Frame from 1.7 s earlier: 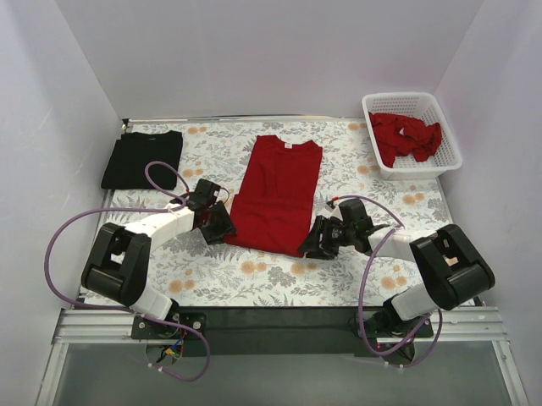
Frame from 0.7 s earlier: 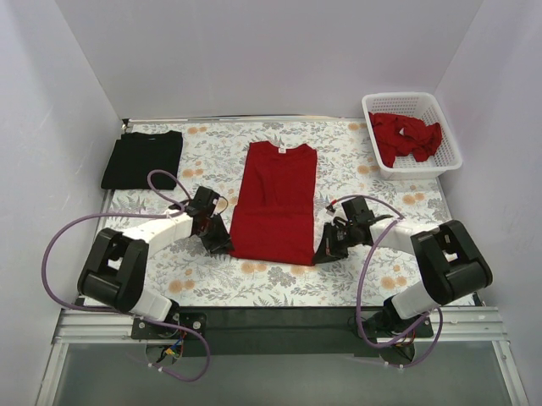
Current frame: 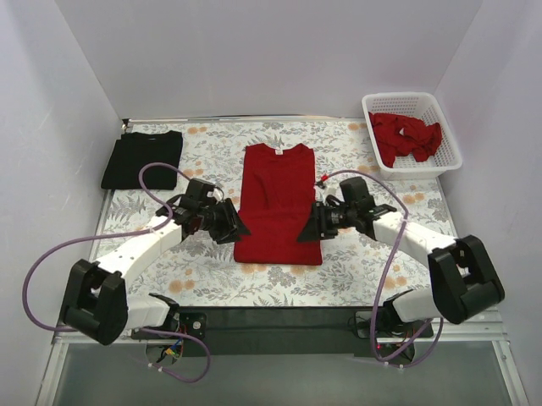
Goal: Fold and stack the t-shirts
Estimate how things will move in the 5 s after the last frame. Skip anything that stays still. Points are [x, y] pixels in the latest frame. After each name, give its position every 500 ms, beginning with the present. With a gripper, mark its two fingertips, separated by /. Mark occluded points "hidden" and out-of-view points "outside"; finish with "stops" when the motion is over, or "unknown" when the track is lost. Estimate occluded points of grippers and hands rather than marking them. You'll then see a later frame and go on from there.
robot's left gripper: [242, 239]/[251, 234] [250, 258]/[255, 255] [245, 259]/[251, 256] [220, 245]/[236, 237] [221, 262]/[237, 257] [229, 262]/[239, 260] [236, 261]/[239, 260] stops
robot's right gripper: [296, 239]/[302, 239] [275, 258]/[278, 258] [306, 255]/[308, 257] [315, 246]/[321, 245] [313, 254]/[326, 245] [307, 266]/[317, 252] [308, 259]/[318, 250] [311, 260]/[322, 255] [313, 268]/[324, 263] [314, 261]/[326, 257] [314, 265]/[326, 262]

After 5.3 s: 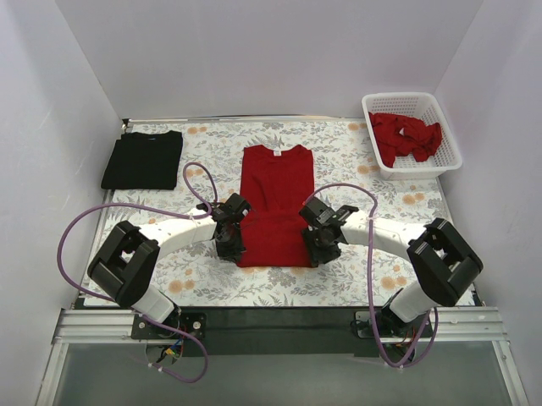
red t-shirt: [277, 207] [277, 207] [277, 212] [279, 232] [279, 224] [278, 221] [277, 217] [277, 216] [277, 216] [276, 214] [275, 211]
robot's left gripper: [237, 262]/[240, 261] [237, 261]/[240, 261] [240, 255]/[243, 255] [235, 275]/[238, 274] [240, 230]/[243, 229] [235, 205]/[238, 203] [239, 203]/[242, 202] [226, 201]/[252, 191] [250, 199]/[259, 197] [245, 195]/[250, 192] [240, 186]/[255, 176]
robot's right gripper: [312, 265]/[323, 262] [313, 263]/[315, 263] [316, 260]/[317, 259] [327, 276]/[328, 276] [319, 226]/[320, 225] [315, 207]/[317, 207] [312, 201]/[314, 200] [309, 192]/[319, 190] [287, 201]/[293, 199] [291, 196]/[296, 196] [296, 178]/[301, 179]

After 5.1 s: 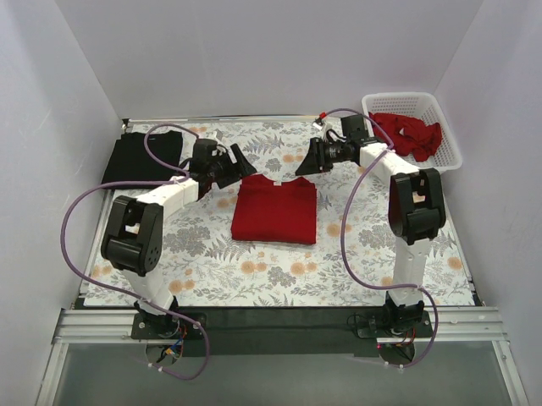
robot's left gripper: [240, 179]/[256, 171] [250, 191]/[256, 188] [242, 185]/[254, 176] [245, 226]/[249, 223] [244, 228]/[246, 226] [241, 229]/[244, 227] [233, 223]/[240, 218] [234, 229]/[238, 225] [214, 225]/[231, 213] [183, 223]/[209, 206] [175, 230]/[200, 211]
robot's right gripper: [295, 173]/[300, 173] [297, 192]/[301, 193] [285, 189]/[290, 189] [259, 232]/[262, 232] [275, 229]/[279, 230] [304, 242]/[306, 244] [305, 210]/[308, 210] [301, 192]/[304, 193] [302, 182]/[309, 182] [253, 224]/[264, 213] [235, 243]/[244, 229]

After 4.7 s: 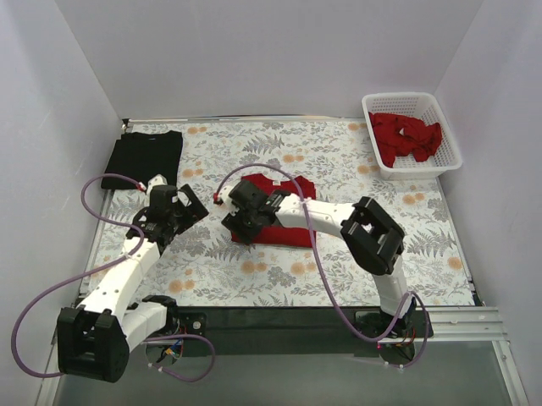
red t-shirt: [274, 211] [274, 211] [274, 211] [290, 206] [286, 208] [283, 208] [270, 204] [221, 177] [191, 161] [177, 157] [165, 156]
robot's left gripper: [179, 226]/[205, 209] [172, 232]/[196, 212] [172, 231]/[195, 210] [198, 225]/[216, 205] [233, 224]/[249, 202] [252, 215]/[262, 203] [248, 205]/[251, 204] [197, 162]/[201, 162] [171, 136]/[174, 137] [152, 132]/[155, 133] [137, 141]/[140, 142]
robot's right gripper: [241, 239]/[251, 226] [233, 241]/[241, 228] [238, 235]/[239, 234] [258, 216]/[258, 215] [253, 219]/[254, 218] [250, 219]/[250, 218] [248, 230]/[256, 221] [275, 251]/[294, 230] [289, 255]/[312, 236] stops

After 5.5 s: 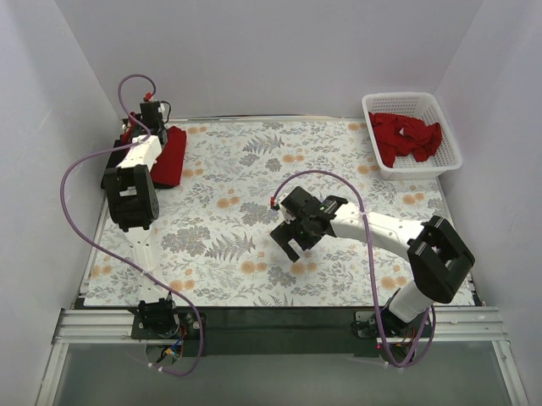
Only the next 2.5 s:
red t-shirt: [153, 155] [149, 155] [145, 155] stops
robot's left gripper: [127, 141]/[131, 143] [122, 147]/[127, 148] [108, 137]/[125, 141] [103, 153]/[131, 148] [143, 138]/[170, 122] [122, 184]/[153, 166]
robot's right gripper: [291, 257]/[312, 237] [291, 258]/[312, 238] [291, 257]/[312, 237] [295, 248]/[319, 229] [345, 195]/[381, 192] [397, 191]/[439, 195]

